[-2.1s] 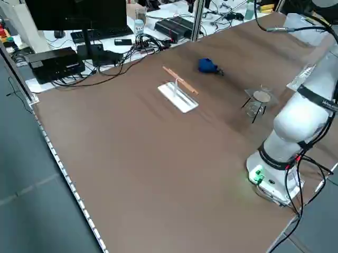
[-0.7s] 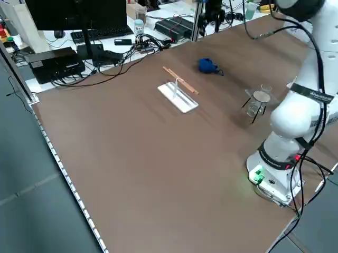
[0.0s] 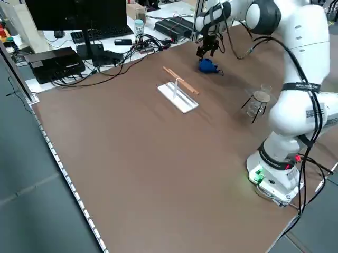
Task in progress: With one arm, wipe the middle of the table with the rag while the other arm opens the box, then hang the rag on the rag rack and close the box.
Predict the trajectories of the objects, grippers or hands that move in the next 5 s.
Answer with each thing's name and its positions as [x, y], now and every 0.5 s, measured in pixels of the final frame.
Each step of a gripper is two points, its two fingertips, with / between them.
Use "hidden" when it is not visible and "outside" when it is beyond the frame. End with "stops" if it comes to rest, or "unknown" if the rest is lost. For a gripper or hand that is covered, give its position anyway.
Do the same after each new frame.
blue rag: [209, 66] [210, 66] [214, 62] [229, 41] [243, 27] [248, 35] [244, 45] [238, 53] [248, 55] [258, 57] [252, 57]
black two-finger gripper: [201, 59]/[212, 56] [203, 61]/[209, 59] [207, 58]/[210, 57] [225, 36]/[227, 35] [240, 20]/[243, 19] [247, 30]/[249, 29] [241, 42]/[244, 41] [232, 52]/[235, 51] [243, 54]/[245, 53] [253, 56]/[256, 55] [247, 55]/[250, 54]

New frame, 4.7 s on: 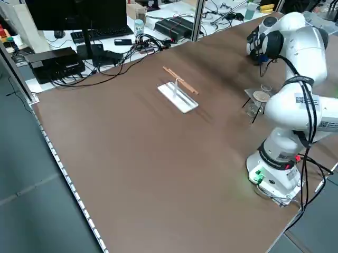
blue rag: [262, 57] [246, 56] [230, 55] [213, 54] [196, 54] [186, 58] [181, 64] [176, 71] [174, 74] [173, 76] [171, 81]
black two-finger gripper: [257, 56]/[260, 55] [240, 53]/[243, 52] [223, 51]/[226, 50] [208, 48]/[211, 46] [193, 44]/[196, 43] [184, 48]/[186, 46] [179, 56]/[181, 54] [174, 64]/[175, 62] [172, 68]/[173, 66] [171, 69]/[172, 66] [171, 68]/[173, 63]

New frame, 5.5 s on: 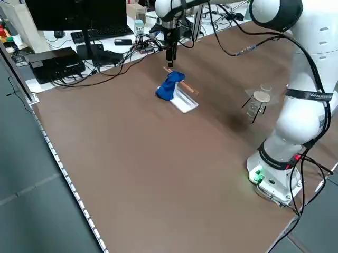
black two-finger gripper: [171, 67]/[174, 60] [165, 32]/[175, 26] outside outside outside [184, 8]/[201, 3] [182, 8]/[199, 3] [179, 7]/[196, 2] stops

